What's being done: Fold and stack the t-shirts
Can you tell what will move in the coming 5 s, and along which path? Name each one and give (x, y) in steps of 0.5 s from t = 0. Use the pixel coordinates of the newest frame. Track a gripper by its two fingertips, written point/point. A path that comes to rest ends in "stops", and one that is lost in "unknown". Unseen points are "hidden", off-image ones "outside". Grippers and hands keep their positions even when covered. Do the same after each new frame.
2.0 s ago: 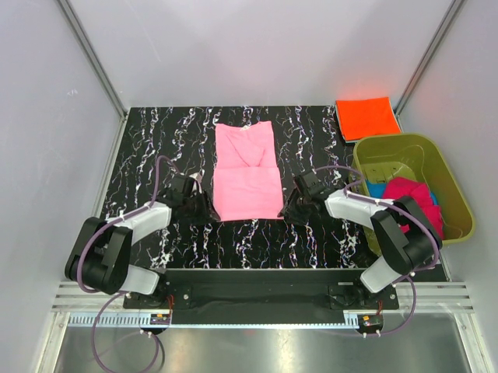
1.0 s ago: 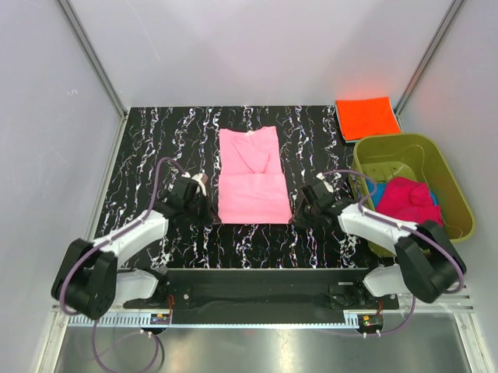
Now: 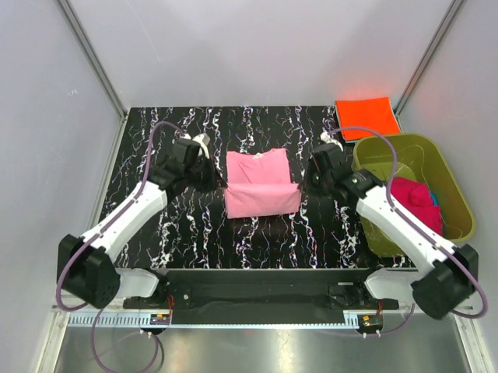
pink t-shirt: (261, 184) (259, 175) (256, 163) (253, 159) (253, 159) (252, 160) (252, 162) (254, 169) (254, 169) (254, 169) (253, 165)
robot's left gripper: (227, 185)/(227, 185) (229, 150)/(229, 150) (230, 134)/(230, 134) (225, 132)/(228, 130) (211, 127)/(215, 125) (222, 169)/(226, 167) (222, 174)/(222, 174) (217, 179)/(224, 176) (221, 149)/(227, 147) (228, 149)/(229, 149) (229, 146)/(229, 146)
robot's right gripper: (300, 187)/(300, 187) (292, 157)/(292, 157) (290, 144)/(290, 144) (281, 137)/(291, 140) (281, 149)/(296, 154) (276, 173)/(290, 177) (281, 182)/(281, 182) (279, 186)/(287, 190) (281, 157)/(291, 162) (280, 155)/(287, 158) (284, 153)/(284, 153)

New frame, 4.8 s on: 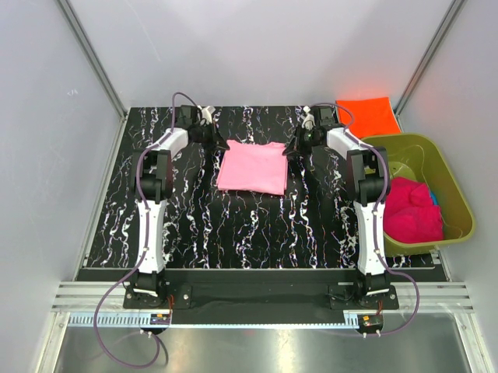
pink t-shirt: (253, 167) (254, 162) stops
robot's left gripper: (228, 148)/(228, 148) (229, 143)/(229, 143) (228, 141)/(228, 141) (224, 143)/(224, 143) (213, 141)/(215, 139) (225, 145)/(228, 144) (230, 182)/(232, 181) (228, 173)/(231, 171) (223, 170)/(226, 168) (220, 184)/(224, 183) (221, 186)/(225, 185)
robot's right gripper: (284, 155)/(284, 155) (282, 147)/(282, 147) (283, 140)/(283, 140) (280, 141)/(284, 143) (285, 137)/(289, 138) (260, 160)/(260, 160) (264, 175)/(264, 175) (270, 163)/(278, 167) (276, 146)/(290, 147) (273, 147)/(283, 148) (274, 152)/(275, 152)

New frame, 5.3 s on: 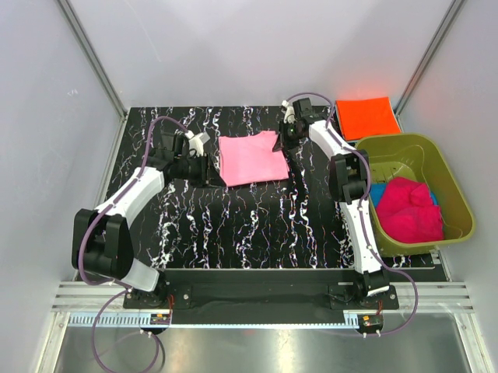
pink t-shirt: (253, 159) (264, 156) (283, 151) (315, 138) (339, 125) (355, 118) (358, 116) (357, 116) (359, 114) (356, 119) (358, 121)
robot's right gripper: (274, 151)/(274, 151) (285, 143)/(285, 143) (299, 139)/(299, 139) (330, 114)/(330, 114) (353, 100)/(353, 100) (371, 96)/(371, 96) (373, 95)/(373, 95) (378, 94)/(378, 94) (381, 93)/(381, 93) (383, 94)/(389, 93) (374, 91)/(398, 89)

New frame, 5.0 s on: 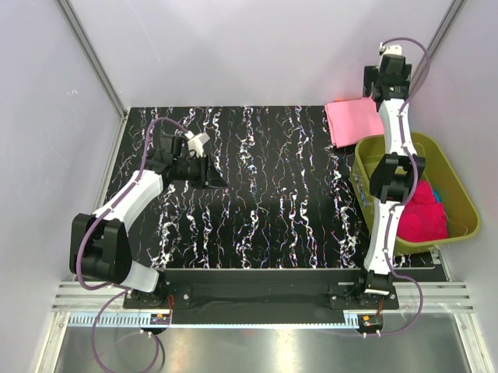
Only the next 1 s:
robot's left gripper: (223, 186)/(228, 185) (210, 160)/(226, 166) (208, 166)/(225, 173)
robot's right gripper: (372, 89)/(397, 88) (285, 124)/(311, 125) (296, 178)/(317, 184)

